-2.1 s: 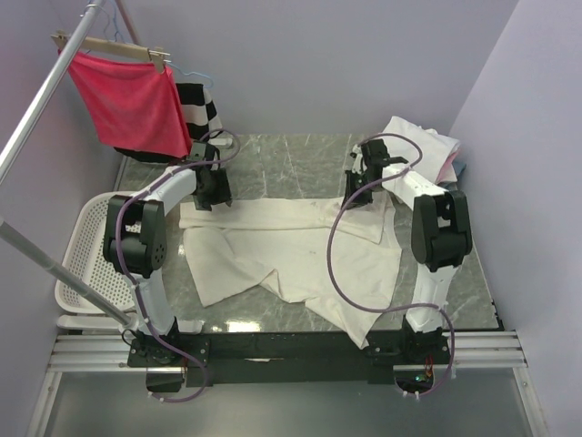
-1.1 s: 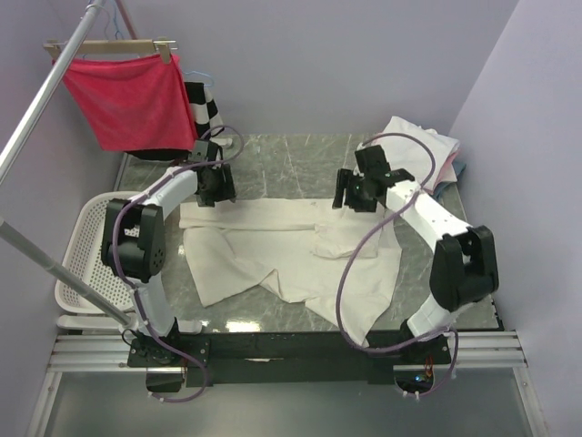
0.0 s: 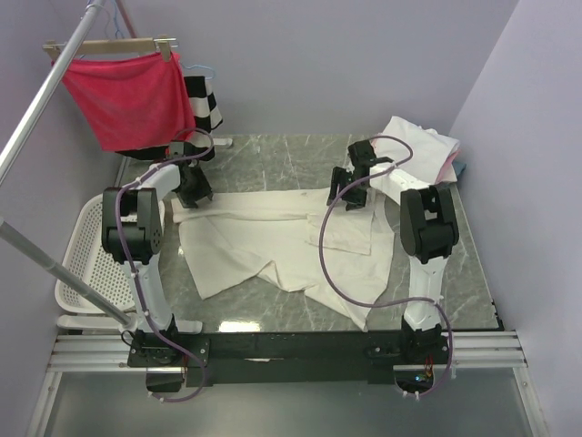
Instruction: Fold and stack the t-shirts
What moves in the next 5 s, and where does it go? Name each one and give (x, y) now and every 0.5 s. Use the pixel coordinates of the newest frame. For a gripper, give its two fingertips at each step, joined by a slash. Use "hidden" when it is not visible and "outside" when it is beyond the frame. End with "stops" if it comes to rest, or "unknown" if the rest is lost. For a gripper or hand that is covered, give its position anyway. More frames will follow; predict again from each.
cream t-shirt: (289, 244) (289, 244) (288, 244) (288, 244) (288, 244) (288, 244) (284, 231) stops
robot's left gripper: (197, 207)/(210, 200) (197, 206)/(210, 200) (198, 206)/(210, 201) (197, 206)/(209, 201) (199, 206)/(213, 200) (209, 212)/(222, 208) (208, 193)/(222, 188) (194, 183)/(218, 174) (204, 259)/(223, 245) (189, 282)/(206, 262) (188, 284)/(200, 270)
robot's right gripper: (329, 205)/(347, 210) (338, 192)/(357, 197) (355, 194)/(374, 201) (373, 207)/(393, 214) (351, 180)/(371, 186) (334, 206)/(353, 210) (328, 191)/(347, 195) (335, 168)/(356, 171) (337, 216)/(358, 219) (334, 222)/(354, 225) (333, 224)/(353, 227)

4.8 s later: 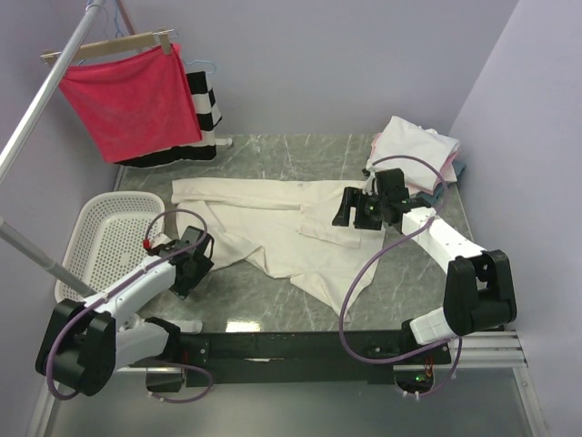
robot's left gripper: (187, 290)/(204, 271) (188, 273)/(193, 268) (188, 275)/(193, 268) (196, 263)/(196, 263) (193, 262)/(193, 262) (182, 252)/(182, 252) (179, 256)/(179, 256) (178, 256)/(178, 256) (180, 258)/(180, 258) (177, 275)/(193, 267) (173, 228)/(196, 214)
robot's right gripper: (333, 222)/(353, 225) (330, 237)/(350, 240) (330, 239)/(350, 241) (331, 258)/(353, 260) (328, 291)/(352, 293) (331, 318)/(355, 321) (331, 310)/(344, 311) (334, 315)/(334, 315) (332, 297)/(332, 297) (349, 284)/(365, 289) (350, 228)/(376, 236)

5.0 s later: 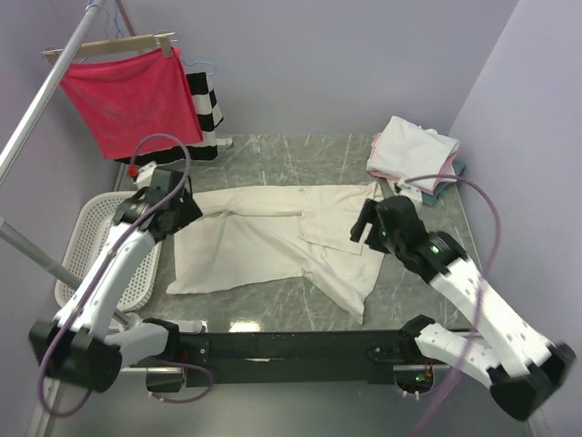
robot's left gripper: (169, 229)/(193, 215) (190, 231)/(207, 220) (181, 234)/(197, 225) (181, 228)/(195, 220) (189, 226)/(204, 219) (197, 212)/(213, 204) (207, 206)/(222, 200) (207, 203)/(222, 197) (188, 190)/(215, 175) (194, 232)/(220, 218) (195, 236)/(222, 222)
robot's right gripper: (352, 230)/(379, 239) (329, 214)/(352, 220) (336, 208)/(358, 215) (356, 201)/(379, 207) (348, 169)/(371, 174) (329, 191)/(352, 197) (324, 187)/(347, 193) (323, 182)/(346, 187) (343, 163)/(371, 166) (339, 273)/(364, 277) (340, 307)/(371, 313)

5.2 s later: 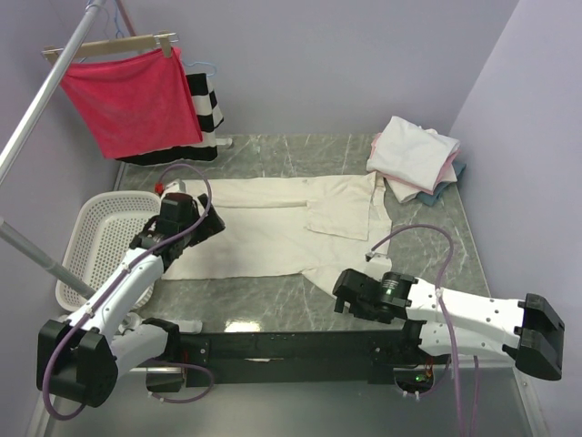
cream t-shirt: (283, 232) (283, 232) (279, 229) (277, 227) (276, 226) (276, 226) (276, 226) (275, 225) (275, 223) stops
robot's left gripper: (195, 236)/(222, 222) (196, 238)/(223, 224) (196, 240)/(223, 227) (196, 246)/(223, 233) (195, 248)/(223, 235) (196, 249)/(223, 237) (196, 249)/(223, 237) (192, 252)/(220, 239) (186, 267)/(212, 249) (182, 284)/(202, 259) (177, 282)/(187, 267)
robot's right gripper: (341, 306)/(372, 313) (343, 305)/(351, 306) (343, 268)/(343, 268) (337, 232)/(338, 232) (331, 222)/(349, 227) (319, 268)/(333, 273) (313, 270)/(321, 273) (318, 267)/(318, 267) (326, 245)/(326, 245) (331, 238)/(331, 238) (333, 236)/(333, 236)

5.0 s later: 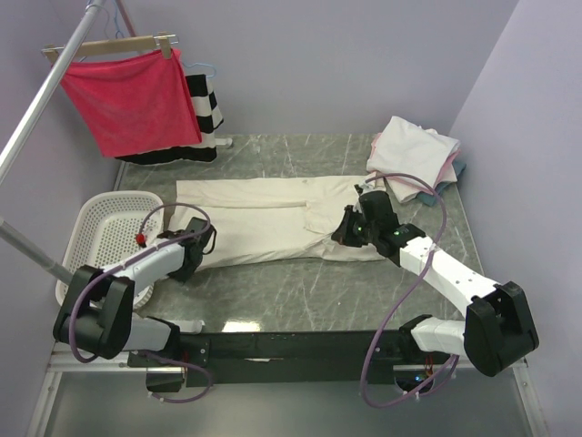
robot's left gripper: (178, 278)/(185, 268) (185, 271)/(185, 271) (187, 254)/(188, 253) (182, 234)/(186, 232) (181, 233)/(181, 233) (174, 235)/(174, 235) (162, 227)/(163, 227) (167, 214)/(188, 206) (198, 209)/(218, 203) stops
robot's right gripper: (333, 236)/(333, 236) (337, 238)/(337, 238) (341, 230)/(341, 230) (336, 212)/(336, 212) (330, 208)/(330, 208) (331, 208)/(331, 208) (332, 207)/(332, 207) (335, 192)/(347, 193) (330, 214)/(341, 215) (331, 213)/(342, 213) (333, 219)/(342, 220)

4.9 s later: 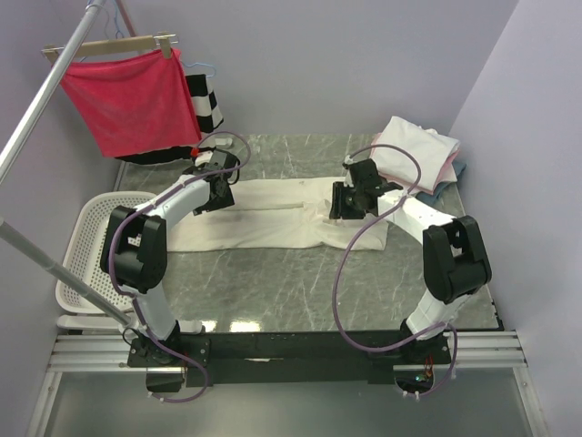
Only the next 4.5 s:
robot's left gripper: (200, 212)/(221, 206) (200, 216)/(221, 211) (200, 219)/(221, 215) (195, 227)/(216, 223) (189, 235)/(210, 229) (189, 235)/(210, 229) (186, 236)/(207, 230) (182, 238)/(204, 232) (173, 238)/(199, 230) (167, 243)/(191, 232)
robot's right gripper: (330, 217)/(341, 217) (341, 220)/(341, 220) (348, 185)/(348, 185) (352, 203)/(365, 202) (352, 210)/(364, 214) (345, 203)/(348, 204) (363, 186)/(363, 186) (357, 191)/(368, 193) (365, 221)/(377, 223) (370, 225)/(383, 228)

